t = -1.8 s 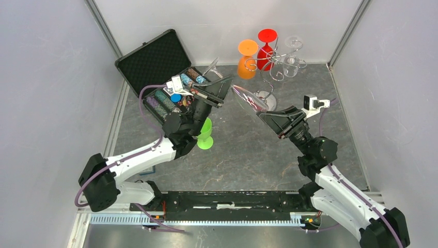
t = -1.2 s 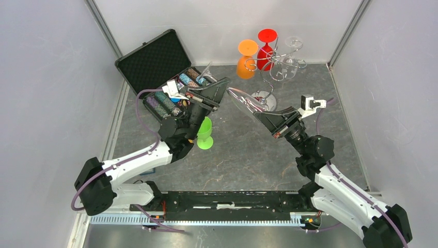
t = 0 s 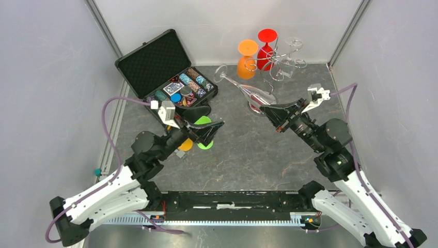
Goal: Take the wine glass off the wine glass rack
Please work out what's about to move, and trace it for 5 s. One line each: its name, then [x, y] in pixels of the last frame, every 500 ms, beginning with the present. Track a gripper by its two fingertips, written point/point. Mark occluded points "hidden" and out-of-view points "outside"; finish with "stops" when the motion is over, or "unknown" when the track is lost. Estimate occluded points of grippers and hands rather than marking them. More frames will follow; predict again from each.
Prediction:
clear champagne flute: [250, 91] [258, 114] [253, 135] [234, 134] [227, 133] [225, 133] [223, 132] stops
robot's left gripper: [210, 107]/[223, 120] [199, 111]/[216, 123] [180, 109]/[200, 117] [163, 108]/[185, 115] [160, 108]/[183, 116] [159, 109]/[181, 116] [159, 109]/[181, 116] [179, 100]/[201, 106] [210, 67]/[226, 62] [235, 56]/[241, 48] [242, 53]/[247, 46]
robot's right gripper: [262, 105]/[262, 105] [269, 125]/[269, 125] [260, 138]/[260, 138] [241, 138]/[241, 138] [232, 137]/[232, 137] [228, 137]/[231, 133] [221, 127]/[226, 119] [242, 100]/[257, 90] [283, 100]/[302, 97] [277, 112]/[294, 109] [284, 112]/[301, 110]

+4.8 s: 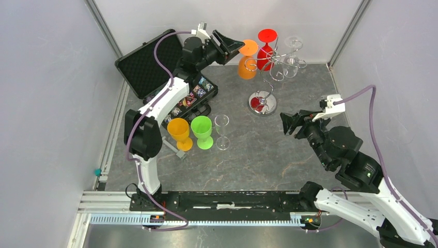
orange wine glass: [247, 60] [247, 59] [244, 56] [245, 47] [252, 47] [248, 59] [221, 65] [211, 82] [204, 94] [198, 95] [192, 91]
robot's left gripper: [239, 51]/[244, 44] [245, 54]/[247, 51] [247, 49]/[247, 49] [248, 39]/[248, 39] [254, 41]/[254, 41] [248, 53]/[248, 53] [217, 59]/[217, 59] [196, 82]/[196, 82] [179, 96]/[179, 96] [172, 99]/[172, 99] [160, 101]/[160, 101]
robot's right gripper: [281, 112]/[298, 109] [286, 113]/[301, 111] [286, 114]/[301, 112] [286, 114]/[301, 113] [285, 114]/[301, 113] [280, 115]/[301, 114] [261, 121]/[279, 117] [242, 119]/[249, 111] [227, 125]/[225, 109] [228, 129]/[226, 109] [217, 122]/[217, 101]

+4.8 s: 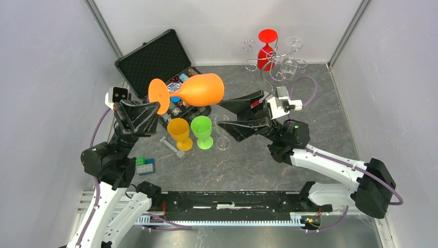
orange wine glass: [190, 92] [196, 90] [198, 90] [205, 90] [219, 100] [235, 117] [251, 133] [250, 139] stops
robot's left gripper: [162, 100]/[162, 100] [164, 94]/[164, 94] [167, 87]/[167, 87] [167, 87]/[163, 86] [178, 97]/[164, 97] [170, 100]/[179, 102] [159, 106]/[174, 106] [163, 105]/[179, 105] stops
robot's right gripper: [218, 122]/[218, 102] [218, 124]/[220, 100] [216, 119]/[217, 105] [211, 111]/[211, 111] [238, 97]/[238, 97] [261, 120]/[261, 120] [257, 143]/[257, 143] [251, 148]/[251, 147] [242, 141]/[249, 133] [247, 88]/[265, 78] [298, 33]/[314, 37]

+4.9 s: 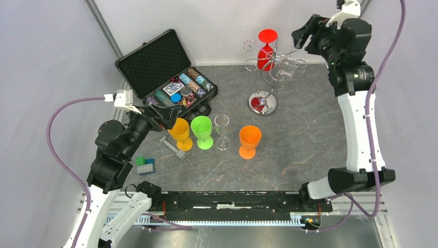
clear wine glass: [290, 59] [290, 59] [290, 59] [290, 59] [292, 59] [293, 58] [294, 56] [295, 56] [300, 56] stops
robot's right gripper: [294, 32]/[312, 35] [303, 40]/[310, 45] [301, 39]/[307, 44] [299, 37]/[302, 41] [298, 38]/[300, 41] [298, 39]/[299, 41] [299, 40]/[299, 40] [302, 40]/[302, 40] [308, 40]/[308, 40] stops

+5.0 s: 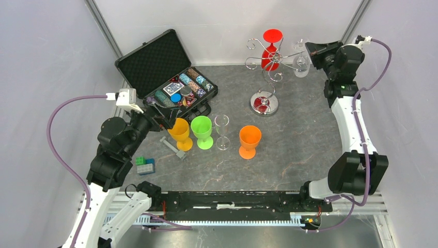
clear wine glass: [300, 59] [296, 46] [300, 36] [309, 52] [304, 82] [296, 108] [285, 114] [281, 114] [278, 113] [278, 112] [266, 93]
robot's left gripper: [159, 106]/[178, 105] [160, 106]/[178, 105] [160, 106]/[178, 105] [166, 105]/[184, 108] [187, 101]/[201, 107] [231, 111]/[240, 125] [270, 112]/[273, 129] [282, 106]/[283, 117] [287, 114]/[287, 118] [287, 111]/[287, 111] [266, 74]/[267, 74]
robot's right gripper: [308, 44]/[308, 44] [297, 39]/[297, 39] [306, 21]/[306, 21] [337, 37]/[337, 37] [321, 89]/[321, 89] [304, 106]/[304, 106] [293, 110]/[293, 110] [292, 110]/[292, 110] [292, 109]/[292, 109] [293, 104]/[296, 110] [294, 107]/[299, 108]

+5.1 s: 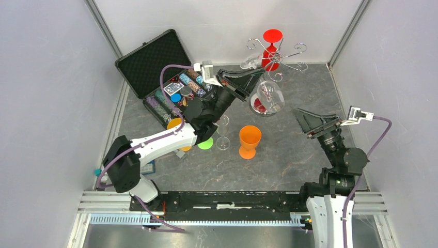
clear wine glass: [264, 90] [269, 82] [272, 81] [275, 80] [277, 80] [279, 80] [283, 77] [293, 91] [296, 115] [284, 137] [278, 142]
robot's left gripper: [263, 68]/[264, 68] [265, 61]/[265, 61] [269, 62]/[269, 62] [264, 60]/[264, 60] [268, 60]/[268, 60] [267, 64]/[266, 72] [253, 88]/[260, 100] [218, 99]/[234, 111] [211, 105]/[229, 116] stops
robot's right gripper: [294, 108]/[297, 108] [298, 107]/[294, 103] [298, 102]/[294, 99] [301, 99]/[298, 96] [290, 94]/[290, 93] [291, 91]/[291, 91] [295, 84]/[295, 84] [295, 102]/[295, 102] [296, 121]/[296, 121] [285, 142]/[285, 142] [279, 147]/[279, 147]

